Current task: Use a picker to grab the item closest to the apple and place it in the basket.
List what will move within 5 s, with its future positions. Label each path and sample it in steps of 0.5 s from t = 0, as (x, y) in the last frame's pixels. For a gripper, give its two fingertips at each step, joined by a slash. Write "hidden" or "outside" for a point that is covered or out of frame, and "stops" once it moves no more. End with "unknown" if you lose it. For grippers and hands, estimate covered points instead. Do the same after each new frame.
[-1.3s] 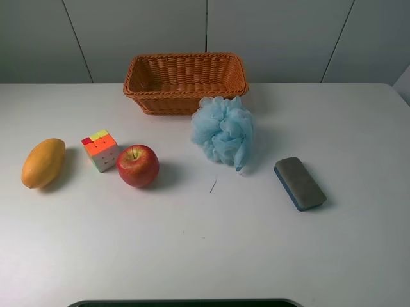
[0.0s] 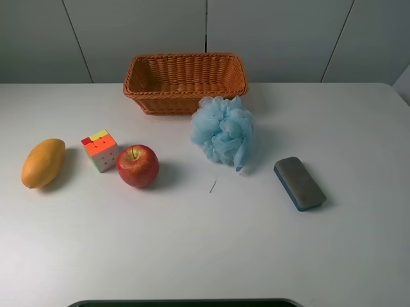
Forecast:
multicolored puzzle cube: (101, 151) (101, 151) (101, 151) (101, 151) (101, 151) (101, 151) (101, 151) (99, 129) (109, 83) (134, 53) (160, 65)
black robot gripper: outside outside (33, 127)/(15, 108) (84, 140)/(53, 121) (102, 155)/(77, 134) (105, 161)/(85, 141) (108, 167)/(92, 147) (107, 145)/(90, 127) (123, 97)/(102, 82) (151, 63)/(127, 52) (174, 72)/(152, 64)

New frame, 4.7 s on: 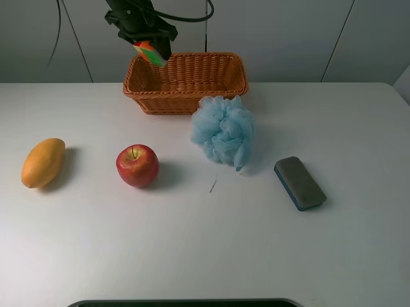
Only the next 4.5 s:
multicolored puzzle cube: (152, 52) (167, 75) (178, 83) (181, 84) stops
black robot gripper: (167, 59)/(143, 51) (179, 82)/(159, 74) (185, 82)/(159, 75) (159, 42)/(127, 31) (67, 47)/(32, 29) outside outside outside outside outside

